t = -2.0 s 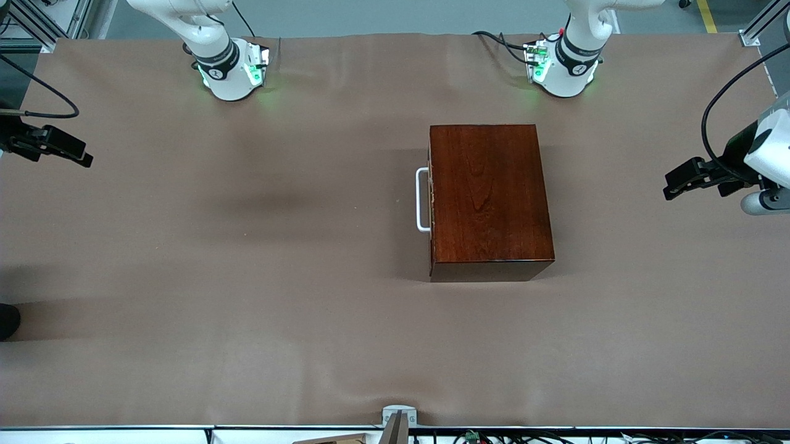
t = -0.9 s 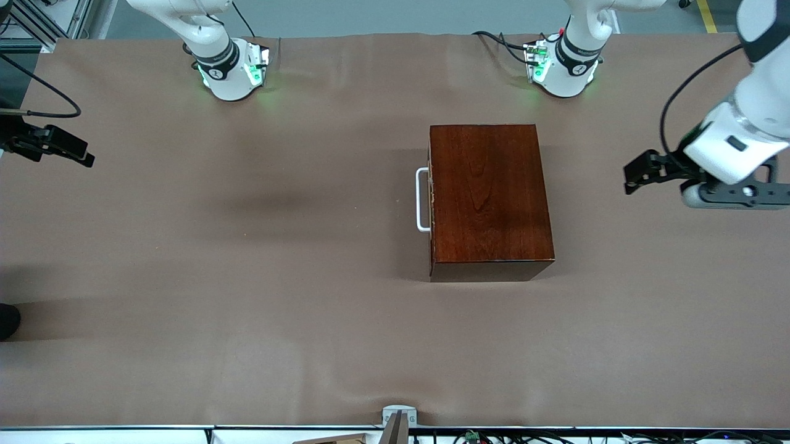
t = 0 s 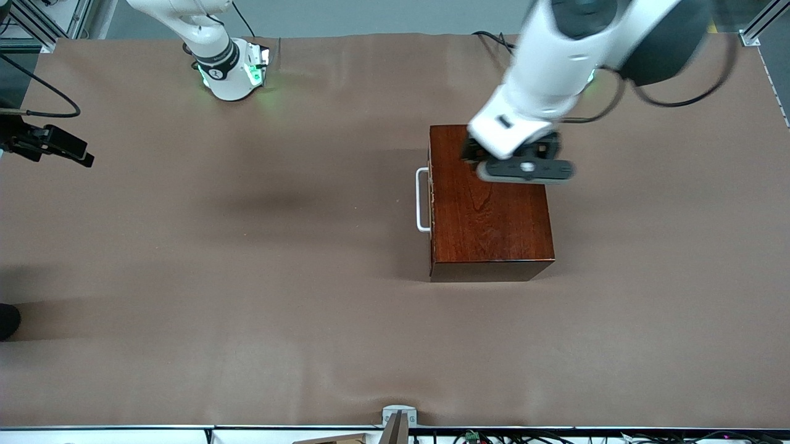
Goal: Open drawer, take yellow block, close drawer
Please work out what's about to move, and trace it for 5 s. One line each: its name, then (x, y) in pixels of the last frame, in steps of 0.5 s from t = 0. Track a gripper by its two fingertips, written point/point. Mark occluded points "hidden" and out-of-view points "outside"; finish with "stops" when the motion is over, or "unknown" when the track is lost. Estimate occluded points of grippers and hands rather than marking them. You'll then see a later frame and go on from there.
wooden drawer with white handle: (475, 202) (475, 202) (475, 202) (475, 202) (475, 202) (471, 202) (464, 202) (450, 203) (436, 203) (423, 203) (417, 203)
robot's left gripper: (470, 168)/(519, 169) (386, 176)/(427, 172) (378, 193)/(414, 189) (381, 199)/(416, 193) (387, 204)/(421, 199) (384, 206)/(417, 201) (373, 209)/(407, 204) (366, 210)/(401, 206) (346, 206)/(381, 204) (331, 205)/(366, 205) (326, 204)/(361, 205)
robot's right gripper: (42, 157)/(90, 162) (40, 157)/(89, 162) (40, 157)/(88, 162) (39, 157)/(88, 162) (39, 157)/(88, 162) (39, 157)/(87, 162) (39, 157)/(87, 162) (38, 158)/(86, 163) (61, 159)/(110, 162) (82, 166)/(131, 161) (122, 191)/(163, 167)

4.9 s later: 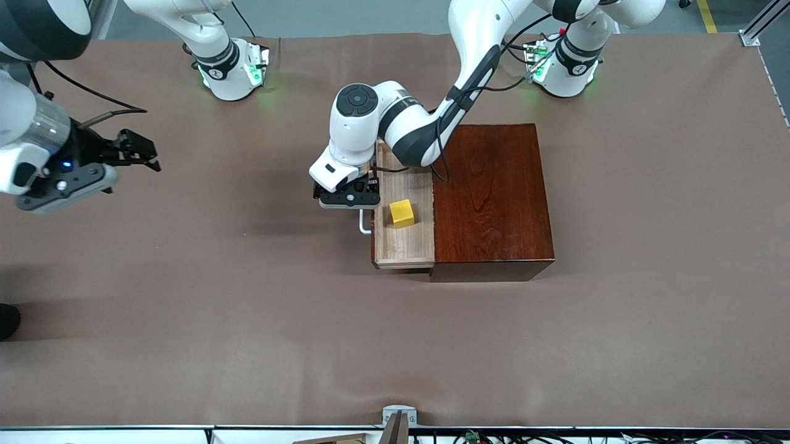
robot's left gripper: (326, 204)/(361, 205) (318, 201)/(353, 203) (327, 225)/(364, 223) (435, 221)/(480, 216) (605, 229)/(652, 230) (646, 197)/(695, 196) (656, 183)/(705, 184) (640, 183)/(689, 185) stops
robot's right gripper: (111, 187)/(156, 167) (139, 212)/(173, 178) (167, 233)/(189, 192) (242, 243)/(254, 201) (324, 244)/(327, 205) (377, 240)/(373, 205) (394, 226)/(390, 193) (393, 225)/(389, 192) (395, 231)/(390, 200) (395, 229)/(392, 211) (389, 227)/(388, 208)

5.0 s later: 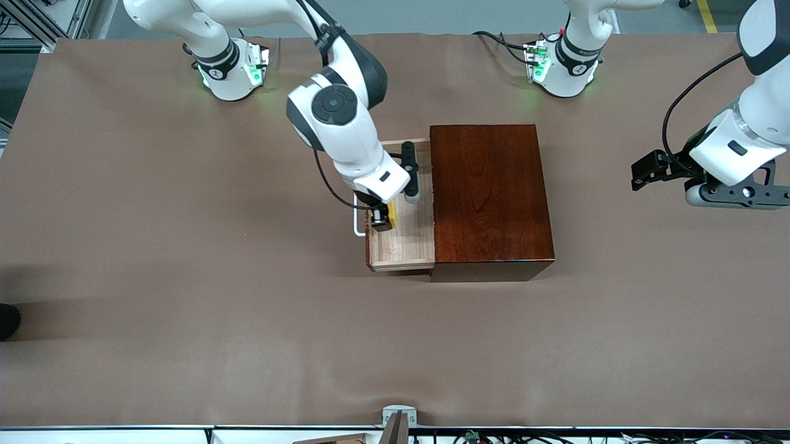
wooden drawer with white handle: (412, 203) (412, 203) (412, 203) (412, 203) (412, 203) (412, 203) (412, 203) (414, 203) (437, 203) (458, 203) (475, 202)
yellow block: (385, 215) (325, 227) (257, 234) (190, 240) (167, 238) (169, 246) (177, 256) (182, 258) stops
robot's left gripper: (635, 187)/(684, 189) (607, 182)/(656, 188) (494, 143)/(538, 164) (406, 122)/(434, 157) (359, 163)/(368, 201) (342, 187)/(344, 219) (352, 192)/(355, 224) (359, 186)/(361, 219) (381, 184)/(381, 217) (416, 183)/(419, 216) (427, 182)/(430, 215)
robot's right gripper: (388, 227)/(387, 207) (322, 237)/(331, 215) (253, 243)/(271, 226) (178, 245)/(200, 235) (157, 237)/(178, 237) (161, 245)/(179, 248) (169, 257)/(187, 260) (170, 256)/(195, 261) (157, 245)/(189, 250) (115, 206)/(154, 210) (64, 175)/(111, 177)

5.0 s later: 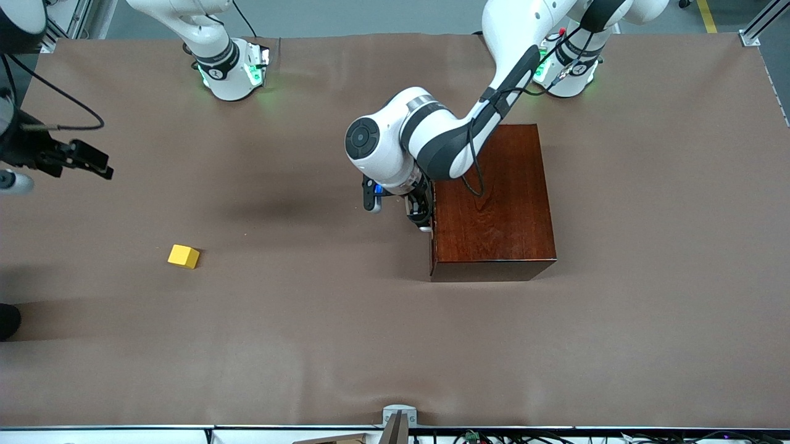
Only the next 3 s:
robot's left gripper: (427, 182)/(430, 215) (412, 195)/(421, 228) (438, 197)/(477, 219) (562, 209)/(614, 211) (659, 201)/(710, 196) (674, 179)/(727, 178) (670, 178)/(722, 176)
robot's right gripper: (63, 173)/(110, 175) (45, 159)/(94, 161) (44, 155)/(94, 157) stops

